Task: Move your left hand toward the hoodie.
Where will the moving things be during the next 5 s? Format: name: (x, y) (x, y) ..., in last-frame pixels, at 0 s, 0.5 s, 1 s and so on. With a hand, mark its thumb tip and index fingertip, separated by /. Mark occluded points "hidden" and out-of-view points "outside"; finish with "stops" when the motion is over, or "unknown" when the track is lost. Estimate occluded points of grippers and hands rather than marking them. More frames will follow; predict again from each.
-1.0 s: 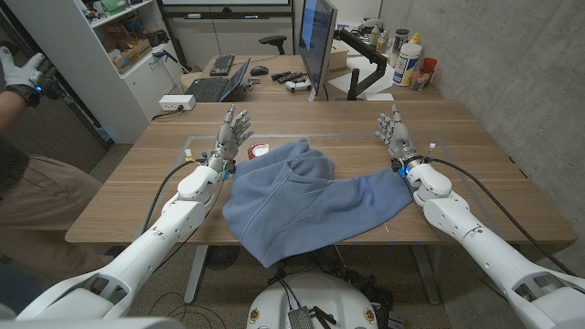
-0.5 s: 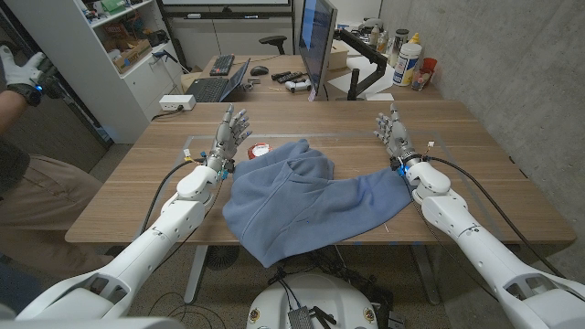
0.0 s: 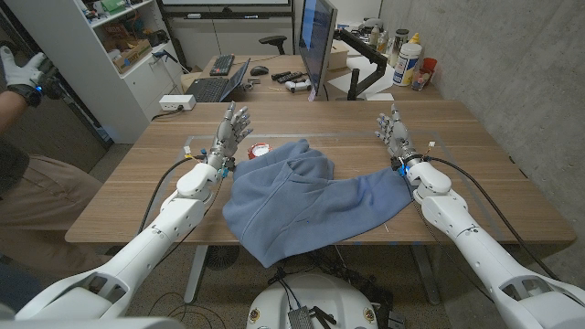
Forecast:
left robot hand: (233, 102)/(246, 108) (239, 97)/(250, 102) (245, 93)/(253, 98) (252, 93)/(259, 97) (260, 96)/(262, 97) (268, 99)/(266, 97) (275, 102)/(270, 97) (282, 107)/(275, 99) (291, 111)/(282, 101) (297, 113)/(290, 102) (301, 117)/(293, 106)

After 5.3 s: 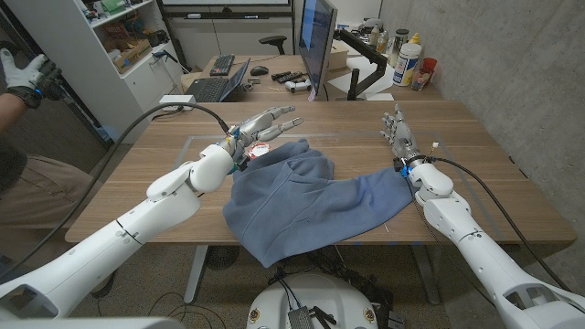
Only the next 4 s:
left robot hand: (303, 120)/(294, 108) (306, 125)/(297, 112) (309, 130)/(301, 116) (313, 134)/(304, 119) (317, 134)/(309, 120) (320, 134)/(311, 121) (319, 136)/(312, 123) stops

